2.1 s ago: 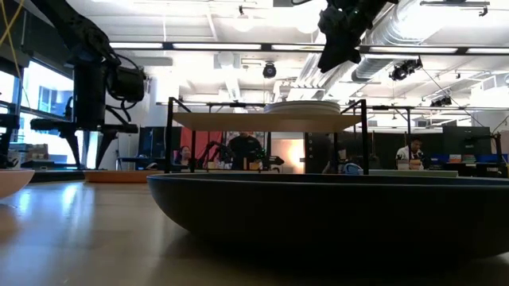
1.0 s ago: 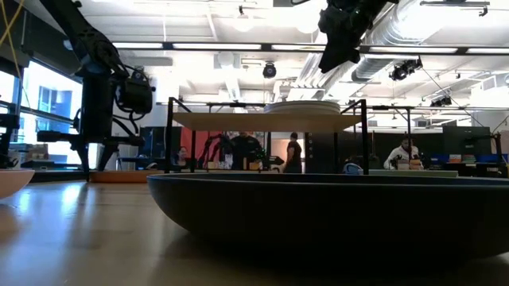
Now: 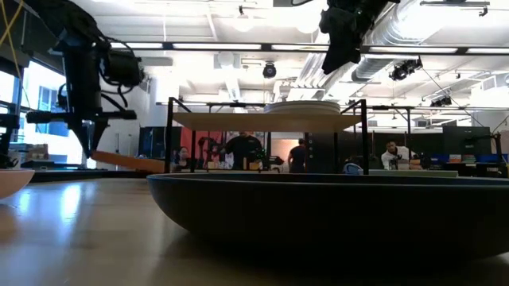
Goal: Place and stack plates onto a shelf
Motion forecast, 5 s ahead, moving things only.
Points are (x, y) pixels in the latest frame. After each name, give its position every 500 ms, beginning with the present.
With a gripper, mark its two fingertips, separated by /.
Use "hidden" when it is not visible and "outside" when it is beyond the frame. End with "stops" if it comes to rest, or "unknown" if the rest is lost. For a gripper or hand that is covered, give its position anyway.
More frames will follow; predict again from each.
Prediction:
orange plate: (130, 162) (133, 137) (138, 111) (155, 76) (189, 56) (217, 55) (236, 60) (255, 64) (263, 56) (271, 48) (277, 49)
robot's left gripper: (89, 157)/(89, 157) (89, 143)/(89, 143) (101, 112)/(101, 112) (122, 82)/(122, 82) (157, 65)/(157, 65) (178, 67)/(178, 67) (188, 81)/(188, 81) (209, 80)/(209, 80) (216, 76)/(216, 76) (226, 69)/(226, 69) (228, 67)/(228, 67)
robot's right gripper: (323, 70)/(325, 73) (323, 69)/(325, 73) (323, 69)/(325, 73) (323, 69)/(325, 73) (327, 71)/(329, 75) (343, 71)/(346, 76) (332, 59)/(337, 64) (314, 43)/(319, 49) (312, 37)/(317, 43) (312, 36)/(317, 43) (317, 44)/(318, 45)

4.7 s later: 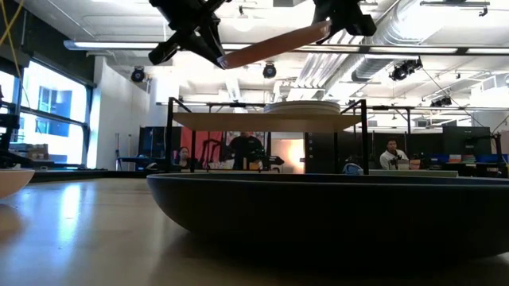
orange plate: (274, 45) (279, 51) (284, 49) (294, 55) (305, 62) (312, 68) (303, 71) (302, 80) (301, 88) (301, 96) (301, 101)
robot's left gripper: (227, 68)/(227, 68) (229, 66)/(229, 66) (232, 65)/(237, 59) (226, 68)/(234, 59) (222, 66)/(229, 58) (222, 70)/(229, 62) stops
robot's right gripper: (312, 36)/(317, 43) (321, 48)/(321, 48) (322, 50)/(322, 50) (333, 52)/(333, 52) (347, 59)/(347, 59) (334, 70)/(334, 70) (327, 76)/(327, 76) (316, 64)/(316, 64) (323, 92)/(323, 92) (329, 99)/(329, 99) (329, 103)/(329, 103)

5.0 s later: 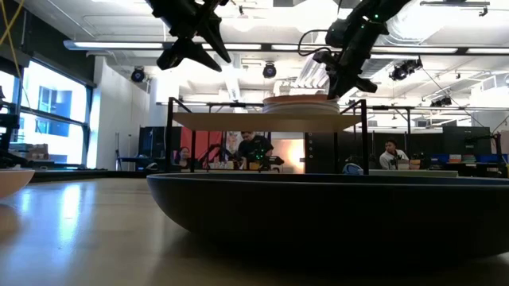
robot's left gripper: (222, 71)/(229, 64) (222, 71)/(229, 64) (222, 71)/(229, 64) (223, 71)/(230, 63) (223, 71)/(230, 63) (221, 69)/(227, 61) (186, 66)/(191, 56) (137, 51)/(145, 39) (87, 74)/(102, 64) outside/(14, 127) outside
robot's right gripper: (329, 103)/(329, 103) (327, 101)/(332, 103) (323, 85)/(327, 88) (309, 98)/(314, 100) (314, 108)/(319, 110) (307, 81)/(312, 84) (319, 34)/(322, 40) (332, 5)/(336, 15) outside outside outside

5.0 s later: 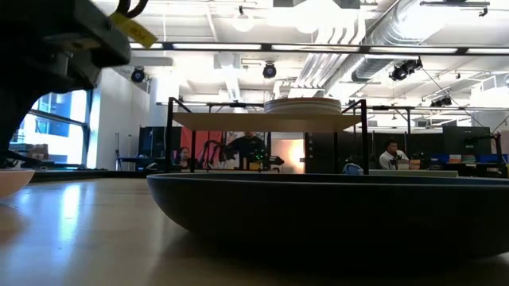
pale pink plate: (6, 183) (6, 183) (4, 183) (10, 154) (28, 113) (81, 89) (134, 66) (183, 63) (233, 60) (245, 62) (257, 57)
robot's left gripper: outside outside outside outside outside outside (77, 56)/(77, 56) (153, 61)/(153, 61) (194, 67)/(194, 67) (213, 70)/(213, 70) (226, 67)/(226, 67)
robot's right gripper: outside outside outside outside outside outside (282, 5)/(292, 18) (271, 21)/(280, 32) (276, 34)/(285, 42) (281, 44)/(290, 51) (288, 51)/(296, 57)

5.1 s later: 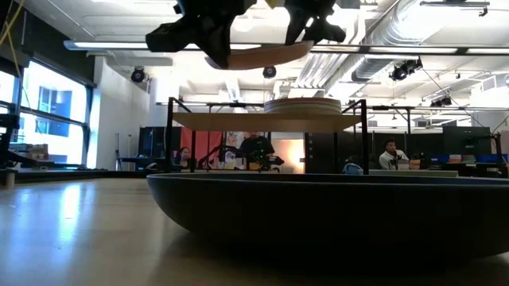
pale pink plate: (259, 56) (260, 56) (267, 59) (268, 61) (264, 62) (259, 62) (252, 64) (240, 71) (229, 82) (226, 91) (230, 99)
robot's left gripper: (228, 67)/(227, 67) (229, 68)/(229, 68) (230, 78)/(226, 81) (230, 69)/(224, 75) (210, 72)/(204, 77) (177, 82)/(174, 86) (165, 85)/(165, 88) (160, 65)/(164, 66) (151, 46)/(157, 45) stops
robot's right gripper: (287, 50)/(296, 57) (293, 54)/(293, 54) (299, 57)/(299, 57) (313, 63)/(313, 63) (315, 65)/(316, 65) (295, 64)/(295, 64) (279, 65)/(279, 65) (264, 73)/(264, 73) (254, 85)/(254, 85) (250, 92)/(250, 92) (259, 103)/(259, 103)

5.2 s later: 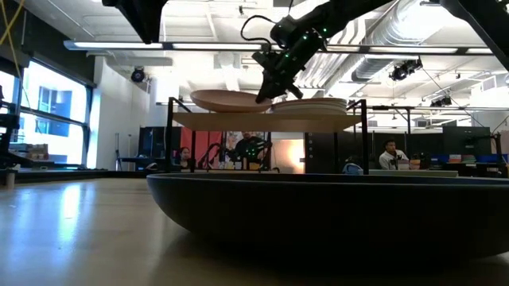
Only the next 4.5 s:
pale pink plate: (231, 102) (233, 91) (234, 81) (233, 73) (230, 63) (229, 61) (226, 69) (223, 81) (220, 92) (230, 103)
robot's left gripper: (150, 45)/(156, 44) (156, 44)/(162, 43) (175, 51)/(183, 49) (180, 58)/(188, 56) (185, 59)/(193, 56) (190, 57)/(191, 57) (191, 57)/(191, 57) (187, 60)/(187, 60) (186, 83)/(186, 83) (197, 100)/(197, 100)
robot's right gripper: (258, 102)/(258, 102) (256, 103)/(256, 103) (258, 77)/(258, 77) (258, 74)/(258, 74) (253, 68)/(253, 68) (253, 64)/(253, 64) (254, 65)/(254, 65) (260, 57)/(265, 63) (282, 23)/(286, 30) (289, 23)/(293, 31)

